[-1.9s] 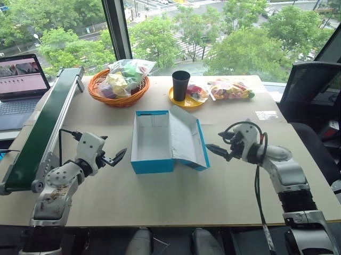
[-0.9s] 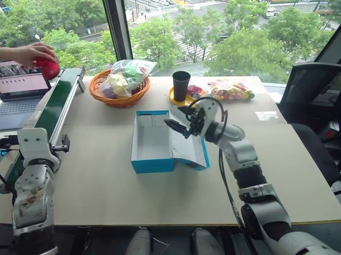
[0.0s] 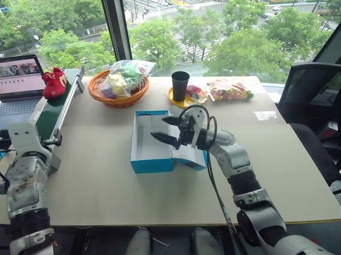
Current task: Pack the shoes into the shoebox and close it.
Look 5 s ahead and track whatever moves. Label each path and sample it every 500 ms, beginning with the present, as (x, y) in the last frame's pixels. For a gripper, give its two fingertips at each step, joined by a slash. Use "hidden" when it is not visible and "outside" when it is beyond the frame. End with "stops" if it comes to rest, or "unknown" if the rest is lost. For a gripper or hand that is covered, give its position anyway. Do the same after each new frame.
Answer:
red child's shoe: (55, 84) (48, 98) (38, 116) (26, 135) (68, 107) (111, 79) (150, 87) (167, 101) (174, 106) (174, 103) (172, 105)
left gripper: (59, 131)/(2, 131) (29, 123)/(0, 120) (29, 128)/(2, 127) (31, 137)/(6, 138) (71, 112)/(53, 111) (111, 87)/(99, 85) (149, 95)/(139, 92) (166, 107)/(156, 104) (173, 112)/(163, 108) (172, 114)/(160, 110) (157, 120)/(143, 116)
right gripper: (150, 133)/(161, 119) (148, 136)/(158, 120) (149, 136)/(160, 120) (150, 137)/(161, 121) (158, 127)/(167, 118) (167, 118)/(174, 115) (190, 103)/(197, 104) (184, 105)/(190, 104) (175, 103)/(182, 102) stops

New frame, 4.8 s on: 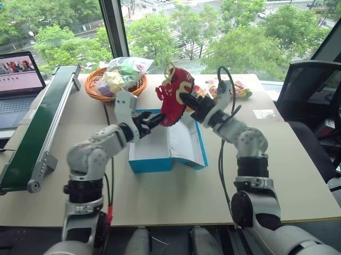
red child's shoe: (175, 96) (166, 117) (163, 133) (168, 139) (166, 140) (164, 141) (164, 141) (164, 141) (164, 140) (164, 141) (162, 141)
red child's shoe: hidden hidden hidden (44, 58) (52, 77) (45, 92) (36, 109) (26, 128) (62, 104) (105, 78) (149, 80)
blue shoebox with hinged lid: (167, 141) (167, 140) (170, 140) (175, 139) (174, 141) (173, 142) stops
left gripper: (165, 115)/(150, 112) (146, 127)/(131, 123) (135, 136)/(120, 132) (132, 139)/(116, 137) (96, 137)/(58, 136) (57, 132)/(2, 133) (32, 128)/(0, 126) (33, 142)/(4, 139) (65, 118)/(44, 116) (103, 93)/(89, 92) (144, 96)/(133, 94)
right gripper: (180, 95)/(187, 94) (170, 111)/(173, 107) (164, 125)/(165, 119) (164, 130)/(166, 124) (154, 124)/(161, 116) (144, 122)/(157, 111) (142, 135)/(154, 120) (143, 134)/(155, 120) (149, 110)/(157, 103) (161, 91)/(166, 96) (176, 95)/(181, 103)

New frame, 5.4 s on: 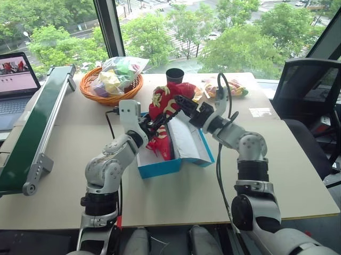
red child's shoe: (170, 101) (170, 93) (165, 97) (155, 138) (151, 145) stops
left gripper: (165, 115)/(155, 112) (151, 122)/(133, 118) (134, 133)/(114, 127) (136, 151)/(118, 142) (141, 155)/(122, 148) (137, 157)/(119, 147) (131, 159)/(114, 146) (132, 159)/(116, 144) (148, 158)/(137, 139) (157, 150)/(151, 129) (154, 151)/(150, 129)
right gripper: (174, 97)/(181, 98) (173, 94)/(178, 92) (169, 98)/(173, 95) (158, 137)/(162, 132) (153, 148)/(158, 135) (155, 148)/(153, 134) (157, 147)/(149, 134) (158, 142)/(151, 132) (176, 124)/(182, 121) (206, 176)/(212, 174) (200, 163)/(206, 162)

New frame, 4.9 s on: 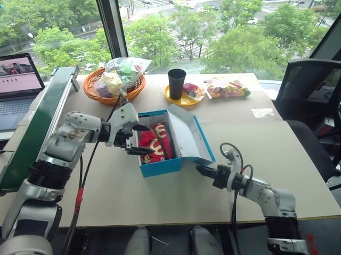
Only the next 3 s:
blue shoebox with hinged lid: (172, 141) (176, 136) (168, 133) (156, 138) (149, 141) stops
left gripper: (155, 151)/(151, 129) (149, 150)/(145, 129) (142, 146)/(137, 123) (135, 146)/(126, 124) (141, 164)/(129, 143) (142, 158)/(129, 139) (128, 157)/(111, 144)
right gripper: (196, 168)/(201, 166) (217, 146)/(222, 146) (202, 132)/(208, 131) (166, 137)/(172, 135) (144, 142)/(149, 138) (166, 129)/(173, 121) (198, 143)/(210, 134)

